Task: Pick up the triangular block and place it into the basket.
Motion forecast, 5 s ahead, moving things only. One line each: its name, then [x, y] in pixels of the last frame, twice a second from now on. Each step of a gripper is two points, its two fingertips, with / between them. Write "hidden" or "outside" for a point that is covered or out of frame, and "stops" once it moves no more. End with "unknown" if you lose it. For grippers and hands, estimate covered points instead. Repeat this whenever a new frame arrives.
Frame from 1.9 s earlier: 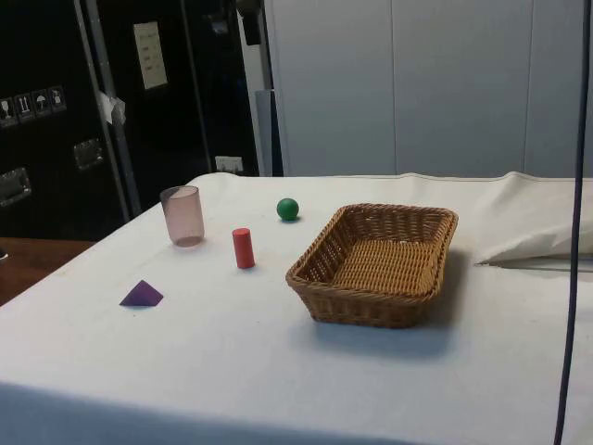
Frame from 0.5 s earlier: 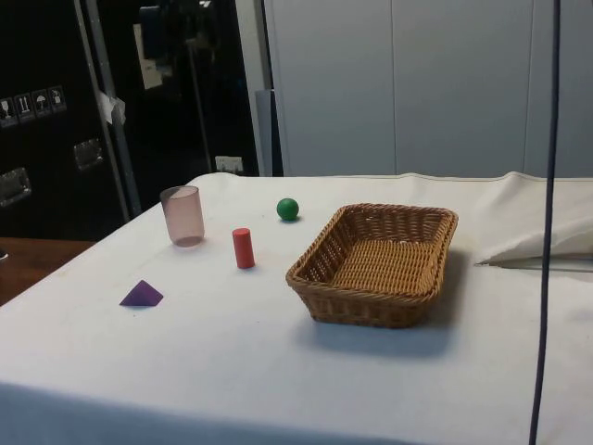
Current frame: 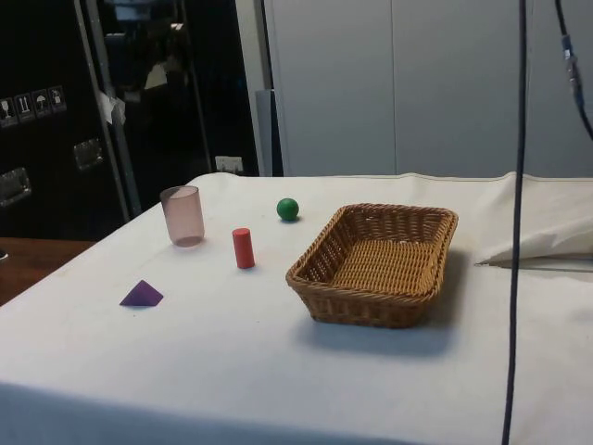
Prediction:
purple triangular block: [142, 295] [142, 295] [142, 295] [142, 295] [142, 295] [142, 295] [144, 293] [147, 291] [135, 263] [132, 232] [146, 201]
black robot gripper: [140, 131]/[176, 108] [117, 162]/[158, 139] [107, 203]/[150, 177] [109, 245]/[149, 217] [115, 268]/[153, 239] [120, 284]/[155, 253] [128, 291]/[154, 267] [139, 293]/[152, 280] [128, 268]/[139, 257] [124, 237]/[136, 226] [139, 205]/[151, 196]

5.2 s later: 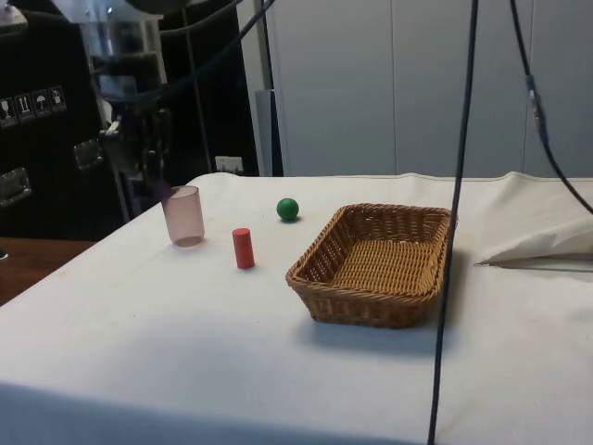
purple triangular block: [152, 189] [183, 172] [226, 167] [261, 167] [297, 173] [332, 190] [357, 207] [366, 219] [376, 231] [382, 241] [384, 246]
black robot gripper: [145, 193]/[157, 184] [177, 174]/[187, 166] [220, 171]/[228, 162] [254, 171]/[262, 162] [290, 177]/[297, 169] [326, 196]/[331, 186] [351, 215]/[355, 202] [360, 231]/[365, 215] [369, 246]/[375, 227] [373, 256]/[381, 233] [370, 256]/[381, 231]

